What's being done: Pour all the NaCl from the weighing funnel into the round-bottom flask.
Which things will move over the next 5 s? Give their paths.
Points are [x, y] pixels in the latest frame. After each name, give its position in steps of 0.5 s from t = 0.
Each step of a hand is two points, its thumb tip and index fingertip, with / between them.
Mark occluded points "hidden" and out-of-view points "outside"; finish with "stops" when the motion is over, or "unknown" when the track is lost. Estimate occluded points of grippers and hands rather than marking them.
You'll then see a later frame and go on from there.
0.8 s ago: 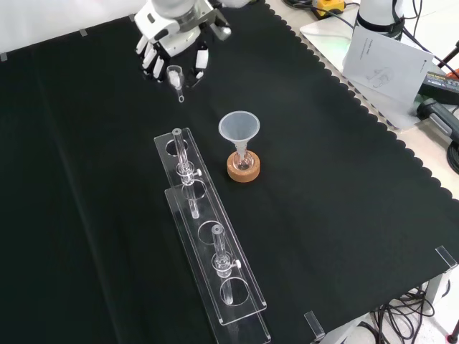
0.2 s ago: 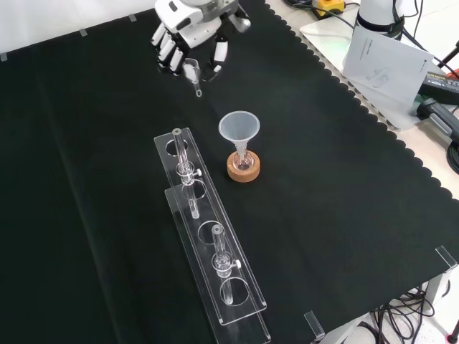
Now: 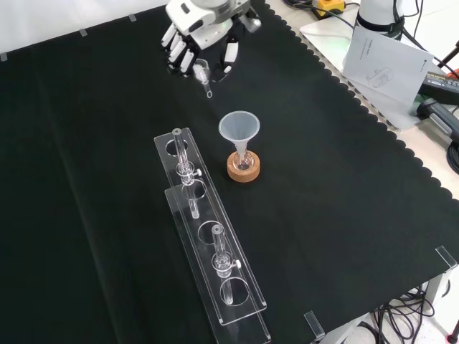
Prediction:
glass weighing funnel: [203, 76] [222, 65] [238, 71] [236, 79] [235, 83] [237, 90] stops
five-fingered robot hand: [215, 80]/[189, 75] [234, 70]/[208, 64] [249, 74]/[223, 70] [248, 81]/[221, 79] [247, 85]/[219, 83] [251, 90]/[222, 91] [251, 91]/[222, 93] [249, 92]/[221, 94] stops

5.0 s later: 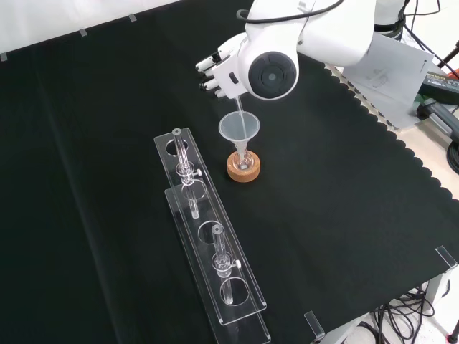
glass weighing funnel: [237, 92] [238, 93] [239, 95] [240, 95] [240, 95] [240, 95] [240, 93] [239, 90] [238, 88] [235, 84] [229, 75]
five-fingered robot hand: [247, 91]/[220, 95] [247, 91]/[221, 97] [248, 92]/[222, 99] [248, 92]/[222, 99] [249, 91]/[222, 99] [249, 91]/[222, 99] [249, 89]/[222, 98] [248, 88]/[220, 94] [249, 86]/[219, 90] [248, 84]/[217, 85] [243, 78]/[211, 75]

